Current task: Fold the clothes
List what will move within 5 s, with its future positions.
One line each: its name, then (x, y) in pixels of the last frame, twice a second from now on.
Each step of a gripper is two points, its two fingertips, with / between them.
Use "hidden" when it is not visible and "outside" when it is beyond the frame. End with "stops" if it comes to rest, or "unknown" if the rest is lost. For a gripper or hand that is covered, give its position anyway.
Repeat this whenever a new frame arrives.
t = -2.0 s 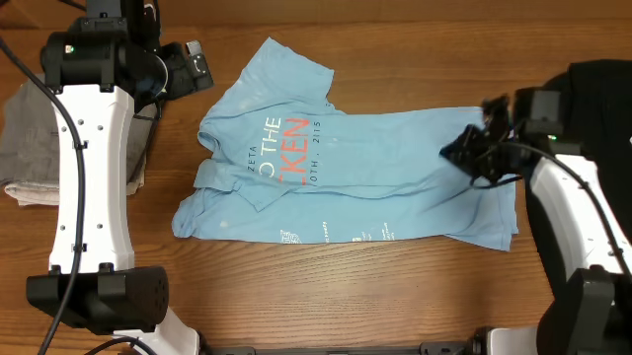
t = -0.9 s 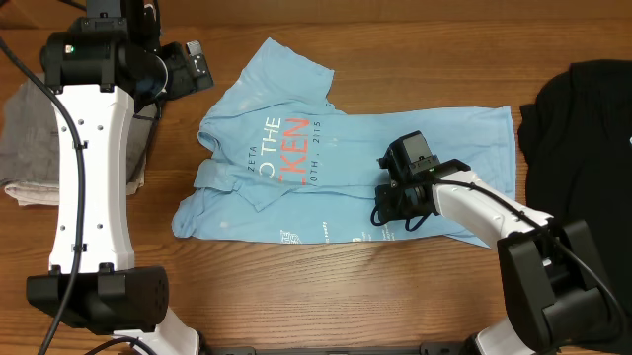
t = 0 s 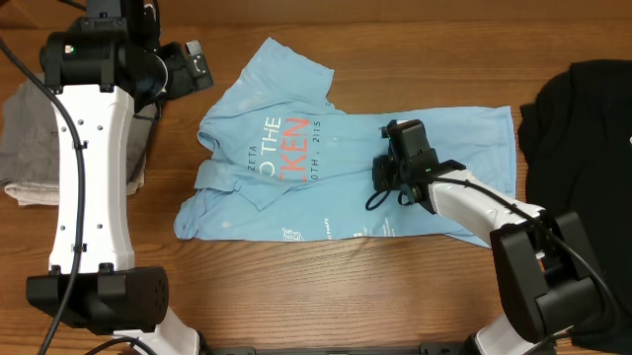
light blue printed t-shirt: (339, 165) (339, 165) (339, 165) (339, 165) (339, 165) (353, 171) stops
robot's right gripper: (378, 169)/(389, 168) (387, 146)/(407, 146) (465, 181)/(468, 182) (494, 207)/(496, 208) (488, 212)/(493, 216) (506, 223)/(517, 235) (482, 166)/(503, 180) (317, 174)/(337, 162) (279, 205)/(293, 189) (270, 212)/(283, 196) (268, 218)/(283, 201)

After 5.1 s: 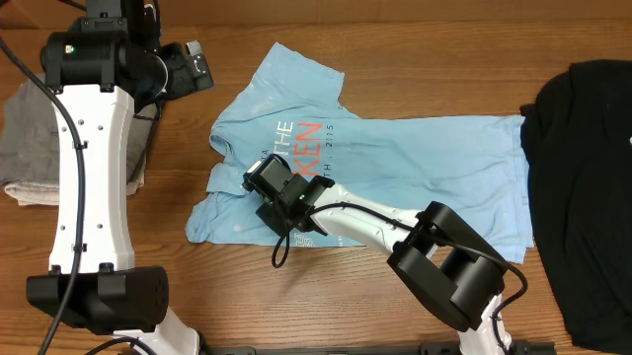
robot's left gripper: (155, 95)/(206, 75) (155, 95)/(206, 75) (155, 95)/(206, 75) (155, 95)/(206, 75) (155, 95)/(206, 75) (155, 95)/(206, 75) (155, 95)/(206, 75) (155, 95)/(206, 75) (155, 95)/(206, 75) (155, 95)/(206, 74) (156, 82)/(207, 61)
robot's right gripper: (268, 217)/(283, 201) (272, 213)/(280, 205) (275, 208)/(275, 208) (280, 175)/(280, 174) (287, 168)/(289, 166) (282, 172)/(287, 167) (283, 163)/(287, 159) (292, 155)/(299, 150) (304, 138)/(342, 128) (354, 117)/(401, 117) (373, 117)/(421, 120)

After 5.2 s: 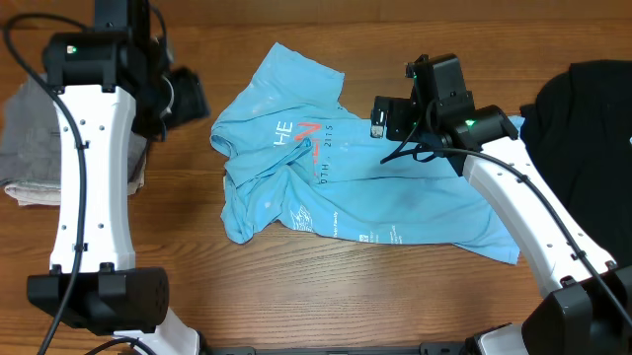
robot's left gripper: (180, 123)/(210, 111) (264, 217)/(264, 217) (249, 221)/(249, 221) (224, 240)/(224, 240) (182, 245)/(182, 245) (236, 214)/(236, 214) (233, 231)/(233, 230) (201, 234)/(201, 233) (181, 196)/(181, 196) (137, 117)/(179, 93) (177, 76)/(196, 65)
robot's right gripper: (373, 117)/(421, 120) (373, 117)/(421, 120) (373, 116)/(421, 120) (373, 116)/(421, 120) (373, 116)/(421, 120) (373, 116)/(421, 120) (373, 116)/(421, 120) (373, 117)/(421, 120) (373, 116)/(421, 120) (373, 117)/(421, 120) (396, 142)/(445, 147)

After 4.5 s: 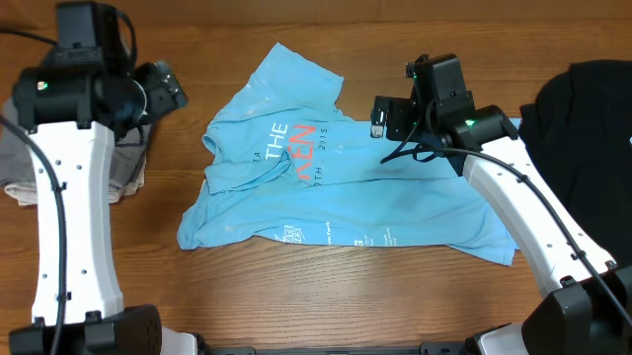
robot's left gripper: (137, 117)/(179, 93) (177, 76)/(196, 65) (246, 46)/(265, 41) (272, 30)/(293, 30) (274, 61)/(298, 61) (265, 60)/(288, 63) (261, 59)/(280, 62) (272, 66)/(272, 67) (263, 74)/(263, 74) (258, 68)/(259, 68) (258, 68)/(259, 68)
robot's right gripper: (373, 117)/(421, 120) (396, 142)/(445, 147) (494, 87)/(540, 106) (486, 102)/(520, 115) (471, 123)/(502, 135) (471, 123)/(502, 135) (471, 123)/(502, 135) (471, 123)/(502, 135) (482, 125)/(491, 129) (483, 125)/(503, 135) (486, 120)/(504, 129)

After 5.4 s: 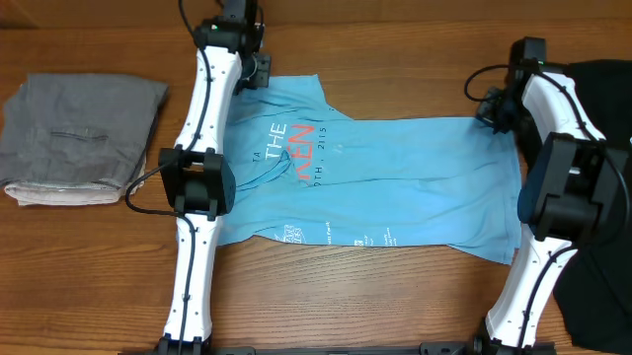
light blue printed t-shirt: (349, 175) (345, 175) (348, 182) (350, 191) (348, 202) (348, 203) (348, 206) (348, 206) (348, 206) (348, 206) (341, 197)
robot's left gripper: (250, 83)/(250, 83) (218, 75)/(219, 75) (233, 83)/(233, 83) (232, 162)/(232, 162) (222, 186)/(222, 186) (212, 227)/(212, 227) (206, 249)/(210, 249) (214, 212)/(221, 210) (248, 217)/(248, 217) (240, 194)/(240, 194) (235, 178)/(235, 178)
robot's right gripper: (489, 125)/(490, 125) (481, 110)/(482, 110) (495, 125)/(495, 125) (498, 142)/(498, 142) (520, 185)/(520, 185) (506, 216)/(506, 216) (510, 224)/(511, 225) (500, 194)/(512, 203) (482, 216)/(483, 216) (472, 208)/(472, 208) (463, 188)/(463, 188)

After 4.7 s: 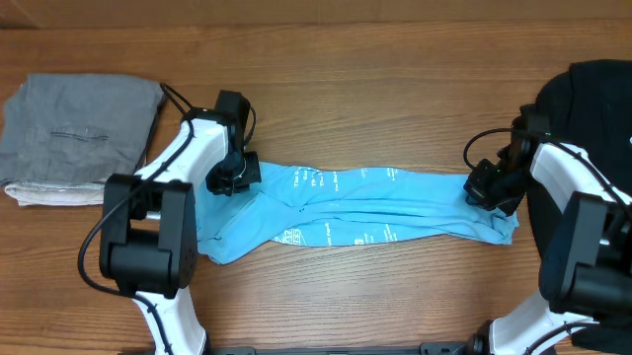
light blue printed t-shirt: (348, 206) (337, 191) (326, 177) (318, 165) (319, 165) (319, 166) (320, 166) (319, 166) (333, 169) (367, 169) (356, 168)
robot's left gripper: (241, 190)/(241, 190) (219, 161)/(220, 161) (207, 128)/(208, 128) (250, 129)/(250, 129) (267, 166)/(267, 166) (264, 146)/(264, 146) (228, 144)/(230, 143) (171, 156)/(183, 150) (152, 166)/(197, 142) stops
robot's right gripper: (468, 201)/(468, 201) (453, 168)/(454, 169) (436, 144)/(450, 152) (434, 162)/(435, 162) (451, 192)/(459, 196) (451, 168)/(471, 177) (470, 149)/(498, 162) (457, 161)/(482, 172) (478, 172)/(478, 173) (535, 165)/(535, 165) (490, 144)/(491, 144)

